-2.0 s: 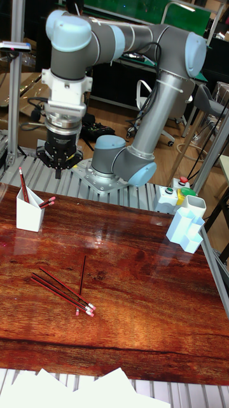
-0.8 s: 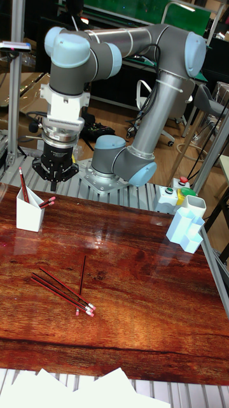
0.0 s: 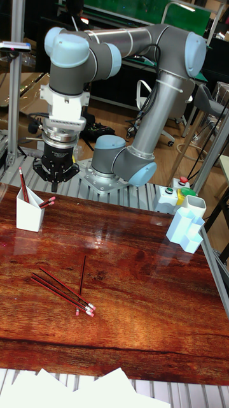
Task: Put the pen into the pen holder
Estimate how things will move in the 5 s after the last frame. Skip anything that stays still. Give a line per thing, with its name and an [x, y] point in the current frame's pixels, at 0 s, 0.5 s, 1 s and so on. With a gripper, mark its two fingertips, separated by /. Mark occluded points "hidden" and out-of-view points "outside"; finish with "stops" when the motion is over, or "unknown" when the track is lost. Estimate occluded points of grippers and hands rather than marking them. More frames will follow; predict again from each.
black two-finger gripper: [53, 191]/[55, 191] [63, 193]/[66, 194] [70, 197]/[72, 197] [72, 206]/[75, 206] [74, 215]/[77, 215] [79, 225]/[81, 225] [84, 238]/[87, 237] [82, 241]/[85, 240] [73, 237]/[76, 236] [64, 233]/[67, 232] [59, 231]/[61, 229]

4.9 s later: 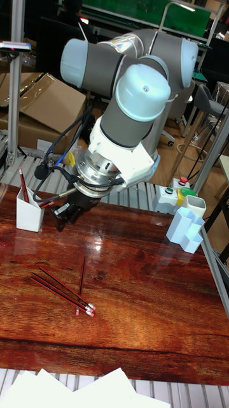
black two-finger gripper: [59, 231]/[61, 229] [60, 232]/[62, 231] [61, 234]/[63, 232] [64, 263]/[66, 261] [65, 277]/[67, 274] [65, 284]/[68, 280] [66, 288]/[69, 284] [68, 290]/[71, 286] [70, 293]/[73, 289] stops

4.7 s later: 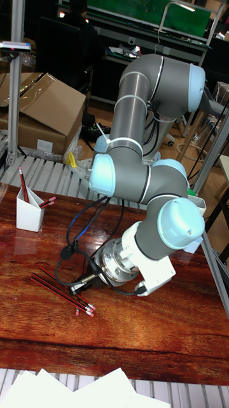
red pencil with pink eraser: [68, 288] [68, 288] [68, 288] [68, 288] [70, 271] [72, 255] [77, 239] [92, 226] [92, 216] [88, 204] [83, 196]
black two-finger gripper: [70, 294]/[73, 290] [71, 294]/[73, 290] [72, 293]/[74, 290] [72, 293]/[74, 290] [75, 277]/[77, 275] [78, 262]/[80, 260] [83, 247]/[85, 245] [96, 234]/[99, 232] [96, 223]/[99, 221] [91, 209]/[94, 208] [86, 200]/[90, 199]

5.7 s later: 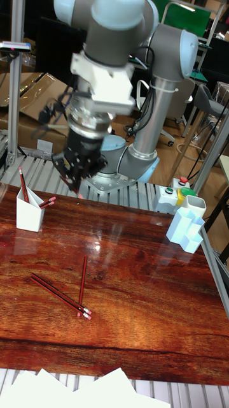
red pencil with pink eraser: [71, 187] [63, 184] [53, 180] [47, 179] [43, 178] [40, 179] [41, 180] [42, 181] [43, 182] [43, 182] [41, 182]
black two-finger gripper: [73, 191]/[77, 191] [64, 187]/[68, 187] [53, 182]/[58, 182] [47, 180]/[52, 180] [43, 179]/[48, 179] [39, 179]/[44, 179] [39, 180]/[45, 180] [40, 180]/[46, 181] [41, 181]/[47, 181] [41, 181]/[46, 181] [39, 181]/[44, 182]

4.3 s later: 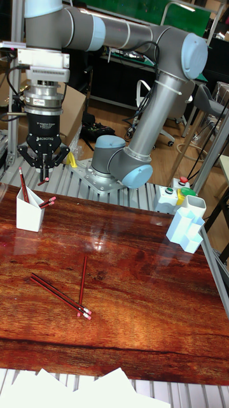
red pencil with pink eraser: [43, 182] [42, 182] [40, 182] [38, 181] [41, 174] [43, 166] [43, 173] [43, 182] [42, 186] [42, 190] [42, 193]
black two-finger gripper: [41, 181]/[47, 181] [40, 181]/[45, 181] [38, 181]/[43, 182] [36, 180]/[41, 181] [39, 172]/[44, 172] [41, 163]/[47, 163] [41, 170]/[47, 170] [41, 178]/[47, 178] [41, 182]/[46, 182] [40, 185]/[46, 185] [40, 188]/[46, 188]

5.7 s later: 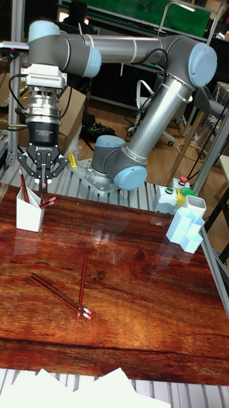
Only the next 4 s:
black two-finger gripper: [40, 192]/[46, 192] [41, 194]/[46, 194] [41, 196]/[47, 196] [41, 192]/[48, 193] [41, 183]/[47, 183] [42, 171]/[45, 171] [39, 165]/[42, 165] [35, 159]/[38, 159] [41, 161]/[44, 162]

